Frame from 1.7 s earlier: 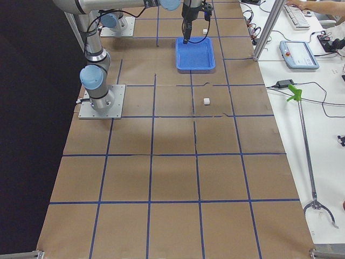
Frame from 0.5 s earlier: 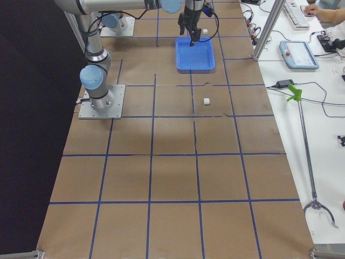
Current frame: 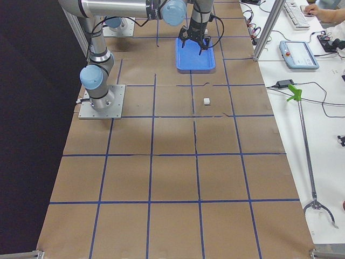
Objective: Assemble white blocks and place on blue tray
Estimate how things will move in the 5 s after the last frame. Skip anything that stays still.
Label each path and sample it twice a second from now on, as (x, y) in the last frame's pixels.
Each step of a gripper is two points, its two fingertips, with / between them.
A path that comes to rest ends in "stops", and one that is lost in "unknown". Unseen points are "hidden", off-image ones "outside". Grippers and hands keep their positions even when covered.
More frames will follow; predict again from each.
small white block: (205, 31) (205, 31) (205, 31) (205, 31) (205, 30) (204, 29) (200, 37) (196, 45) (194, 49) (194, 52) hidden
robot's left gripper: outside/(197, 6) (201, 13)/(202, 20) (204, 24)/(205, 30) (203, 29)/(204, 33) (204, 30)/(204, 32) (204, 30)/(202, 32) (199, 39)/(195, 40) (196, 46)/(191, 46) (196, 51)/(191, 51) (198, 50)/(188, 50) (194, 33)/(182, 33)
robot's right gripper: (184, 48)/(199, 54) (195, 71)/(212, 73) (204, 88)/(219, 88) (204, 97)/(219, 96) (198, 102)/(212, 101) (197, 103)/(211, 102) (200, 102)/(210, 101) (202, 102)/(209, 101) (206, 101)/(211, 100) (206, 92)/(211, 91) (204, 85)/(209, 85)

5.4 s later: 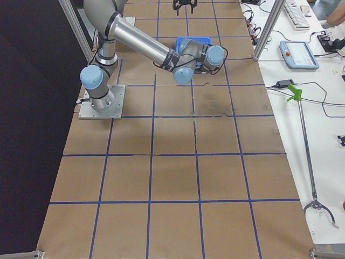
robot's left gripper: (191, 14)/(178, 16) outside outside outside stops
robot's right gripper: (202, 71)/(207, 71) (201, 53)/(206, 53) (200, 52)/(205, 51) (197, 55)/(202, 55) (194, 55)/(199, 55) (194, 55)/(198, 55) stops

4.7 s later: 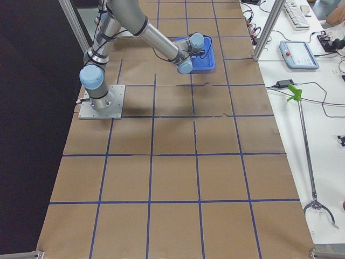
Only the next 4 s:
robot's right gripper: (191, 56)/(196, 56) (192, 56)/(196, 56) (192, 55)/(197, 55) (192, 55)/(197, 55) (191, 55)/(199, 55) (194, 52)/(206, 54) (197, 49)/(208, 55) (193, 49)/(200, 58) (190, 41)/(192, 52)

